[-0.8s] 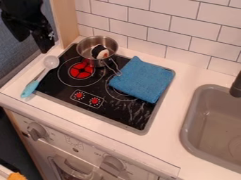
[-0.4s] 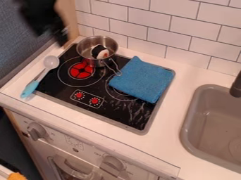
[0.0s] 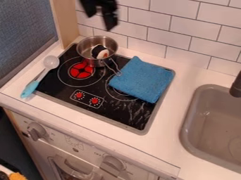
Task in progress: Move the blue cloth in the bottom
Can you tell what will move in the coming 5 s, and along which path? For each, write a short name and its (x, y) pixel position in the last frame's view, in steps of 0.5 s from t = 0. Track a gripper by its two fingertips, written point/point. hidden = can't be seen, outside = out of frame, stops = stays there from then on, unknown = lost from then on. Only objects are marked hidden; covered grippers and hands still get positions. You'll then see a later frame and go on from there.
blue cloth: (142, 80) (142, 80) (142, 80) (142, 80) (142, 80) (139, 84) (125, 101) (122, 106) stops
black robot gripper: (90, 17)/(110, 30) (121, 30)/(142, 42) (139, 45)/(161, 57) (141, 62)/(162, 74) (140, 77)/(161, 88) (135, 85)/(156, 96) (119, 98)/(142, 111) (115, 105)/(139, 119) (114, 104)/(138, 118) (117, 85)/(143, 98) (121, 66)/(148, 78)

